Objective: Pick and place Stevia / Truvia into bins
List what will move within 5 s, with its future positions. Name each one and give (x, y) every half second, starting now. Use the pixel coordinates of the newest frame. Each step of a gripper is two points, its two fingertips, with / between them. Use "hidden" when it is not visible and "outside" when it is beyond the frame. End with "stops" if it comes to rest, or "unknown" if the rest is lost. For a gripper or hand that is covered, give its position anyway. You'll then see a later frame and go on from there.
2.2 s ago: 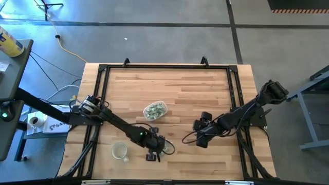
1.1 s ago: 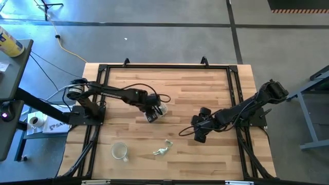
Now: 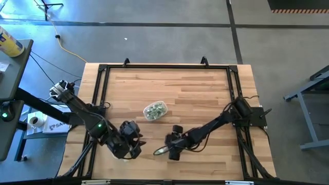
green and white sweetener packet: (159, 152) (159, 152) (159, 152) (159, 152) (159, 152) (159, 152) hidden hidden hidden hidden (156, 108)
green and white sweetener packet: (164, 151) (164, 151) (164, 151) (164, 151) (164, 151) (164, 151) (163, 150) (160, 143) stops
robot's left gripper: (143, 136)/(146, 143) (140, 136)/(143, 143) (139, 139)/(142, 145) (140, 137)/(144, 142) (143, 140)/(146, 147) (156, 151)/(157, 158) (156, 149)/(157, 150) (148, 116)/(148, 116) (153, 106)/(154, 106) (155, 107)/(155, 108) (152, 123)/(153, 126)
robot's right gripper: (168, 146)/(169, 140) (160, 125)/(160, 125) (158, 108)/(158, 108) (157, 110)/(157, 107) (168, 118)/(167, 109) (188, 131)/(189, 122) (189, 134)/(191, 125) (184, 124)/(186, 116) (179, 118)/(181, 109) (179, 116)/(180, 107) (168, 133)/(169, 124)

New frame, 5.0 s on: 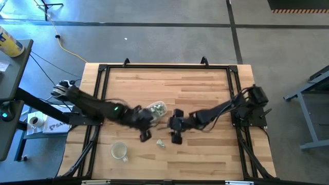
green and white sweetener packet: (160, 143) hidden hidden hidden (155, 108) stops
robot's left gripper: (152, 123)/(153, 126) (142, 133)/(144, 136) (141, 133)/(142, 136) (141, 134)/(142, 136) (141, 129)/(143, 132) (161, 128)/(162, 131) (136, 109)/(135, 112) (124, 107)/(123, 110) (123, 114)/(123, 116) (124, 107)/(124, 109) (127, 115)/(126, 118)
robot's right gripper: (168, 133)/(169, 124) (159, 148)/(161, 139) (162, 139)/(162, 138) (156, 108)/(156, 107) (158, 108)/(158, 102) (179, 115)/(178, 106) (212, 103)/(211, 96) (216, 114)/(212, 106) (206, 116)/(204, 109) stops

